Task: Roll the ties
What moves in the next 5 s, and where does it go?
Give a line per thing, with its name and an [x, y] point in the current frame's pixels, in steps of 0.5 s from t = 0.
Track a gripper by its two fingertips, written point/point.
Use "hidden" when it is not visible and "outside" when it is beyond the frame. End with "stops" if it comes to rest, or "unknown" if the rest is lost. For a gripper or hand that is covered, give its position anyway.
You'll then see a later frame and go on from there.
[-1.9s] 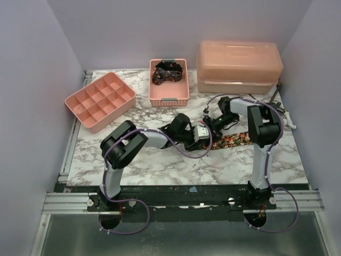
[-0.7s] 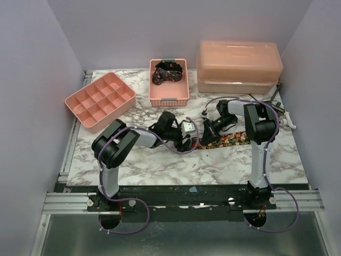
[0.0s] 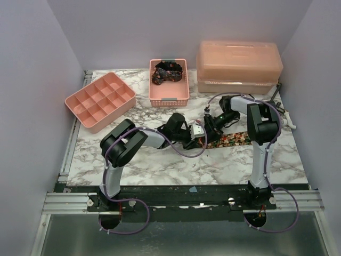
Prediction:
colorful patterned tie: [223, 140] [225, 140] [224, 140] [226, 141] [226, 143] [225, 143] [224, 145] [226, 144] [223, 141] [221, 139] [217, 137]
robot's left gripper: [199, 141]/[200, 146] [198, 141]/[199, 145] [195, 136]/[198, 148] [204, 140]/[205, 147] [199, 141]/[200, 146] [198, 140]/[199, 146] [195, 136]/[198, 149] [206, 141]/[207, 147] [198, 139]/[199, 145] [197, 140]/[199, 145] [195, 137]/[197, 150]
robot's right gripper: [201, 140]/[206, 143] [199, 140]/[200, 141] [206, 144]/[206, 144] [206, 145]/[206, 145] [203, 139]/[208, 142] [200, 141]/[200, 141] [207, 146]/[208, 146] [207, 146]/[207, 146] [200, 137]/[206, 138] [197, 142]/[199, 143] [202, 146]/[202, 146]

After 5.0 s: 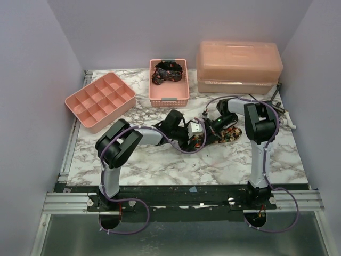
colorful patterned tie: [217, 137] [218, 135] [218, 136] [217, 140] [218, 147] [217, 146] [217, 146] [218, 143] stops
robot's left gripper: [195, 137]/[197, 150] [201, 136]/[202, 150] [201, 139]/[201, 146] [199, 143]/[199, 149] [195, 142]/[197, 148] [194, 143]/[195, 149] [194, 143]/[196, 149] [196, 142]/[198, 148] [196, 143]/[198, 148] [196, 143]/[198, 148] [194, 139]/[198, 155]
robot's right gripper: [202, 146]/[203, 146] [204, 144]/[204, 144] [204, 143]/[206, 144] [210, 139]/[212, 139] [212, 145]/[214, 145] [213, 135]/[217, 135] [223, 146]/[226, 146] [223, 138]/[227, 138] [206, 134]/[211, 137] [200, 143]/[200, 143] [204, 144]/[204, 144]

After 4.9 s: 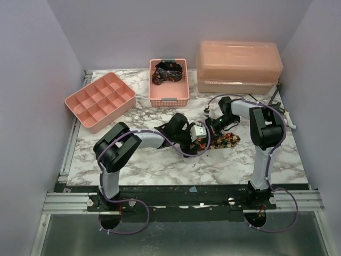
colorful patterned tie: [217, 142] [216, 141] [216, 141] [214, 142] [212, 143] [212, 144] [212, 143] [212, 142] [208, 142] [203, 141] [203, 141]
robot's left gripper: [195, 140]/[198, 154] [196, 137]/[200, 153] [205, 138]/[208, 149] [202, 142]/[203, 148] [197, 143]/[199, 148] [196, 143]/[198, 149] [196, 143]/[198, 149] [196, 142]/[197, 149] [193, 139]/[196, 153] [193, 137]/[196, 151] [195, 136]/[197, 151]
robot's right gripper: [203, 144]/[203, 144] [206, 146]/[206, 146] [206, 146]/[206, 146] [208, 141]/[211, 142] [212, 144]/[214, 144] [209, 140]/[213, 141] [195, 141]/[199, 145] [195, 144]/[195, 144] [199, 145]/[199, 145] [201, 145]/[202, 145] [202, 146]/[202, 146]

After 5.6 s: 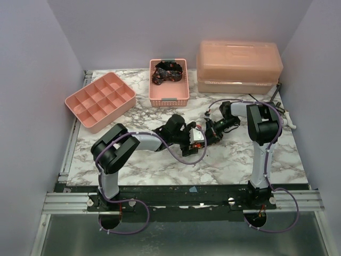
robot's left gripper: [197, 136]/[198, 152] [198, 141]/[198, 146] [195, 140]/[195, 146] [195, 141]/[195, 146] [193, 143]/[194, 148] [194, 142]/[195, 147] [195, 143]/[196, 148] [196, 140]/[197, 151] [196, 143]/[196, 148] [196, 142]/[196, 148] [196, 139]/[197, 152]
robot's right gripper: [202, 146]/[202, 146] [203, 143]/[204, 144] [206, 139]/[207, 139] [209, 146]/[209, 146] [210, 149]/[210, 149] [204, 138]/[208, 140] [199, 145]/[200, 146] [200, 146]/[201, 147] [200, 144]/[205, 146] [198, 142]/[202, 144] [203, 144]/[203, 144]

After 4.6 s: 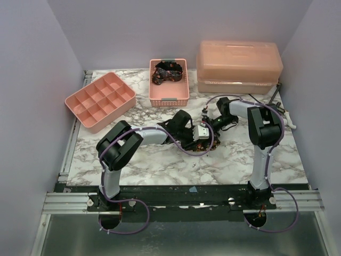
colorful patterned tie: [205, 144] [206, 143] [206, 143] [208, 144] [209, 144] [209, 144] [210, 142] [211, 142] [210, 141] [207, 141] [206, 134]
robot's left gripper: [196, 142]/[196, 148] [196, 139]/[197, 151] [200, 138]/[201, 150] [202, 142]/[203, 148] [201, 142]/[202, 148] [201, 141]/[202, 149] [204, 142]/[204, 147] [204, 142]/[204, 147] [204, 142]/[204, 147] [203, 142]/[204, 148] [196, 126]/[200, 145]
robot's right gripper: [199, 143]/[201, 144] [204, 145]/[205, 145] [207, 146]/[207, 146] [208, 143]/[211, 145] [205, 139]/[210, 141] [209, 144]/[209, 144] [211, 141]/[217, 144] [213, 136]/[221, 142] [210, 139]/[215, 144] [210, 143]/[210, 143] [210, 134]/[211, 134]

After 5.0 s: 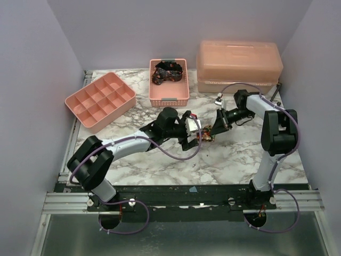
colorful patterned tie: [206, 134] [202, 131] [201, 130] [202, 121] [198, 119] [196, 120] [196, 119] [196, 120] [194, 116] [192, 112] [189, 108]
pink divided tray: [100, 101] [100, 101] [100, 101] [100, 101] [100, 101] [100, 101] [100, 101] [101, 102] [103, 105] [106, 109] [108, 111]
robot's left gripper: [196, 126]/[200, 144] [197, 118]/[201, 138] [199, 126]/[200, 134] [186, 107]/[196, 121] [179, 109]/[187, 109] [175, 112]/[184, 113] [98, 97]/[99, 97] [84, 112]/[84, 112] [103, 133]/[103, 134] [118, 116]/[126, 121] [159, 108]/[168, 110]
robot's right gripper: [210, 134]/[211, 134] [206, 132]/[206, 132] [205, 130]/[205, 130] [206, 123]/[206, 123] [203, 119]/[203, 119] [201, 120]/[201, 120] [202, 121]/[202, 121] [202, 122]/[202, 122] [202, 122]/[202, 122] [201, 120]/[201, 120] [193, 111]/[193, 111]

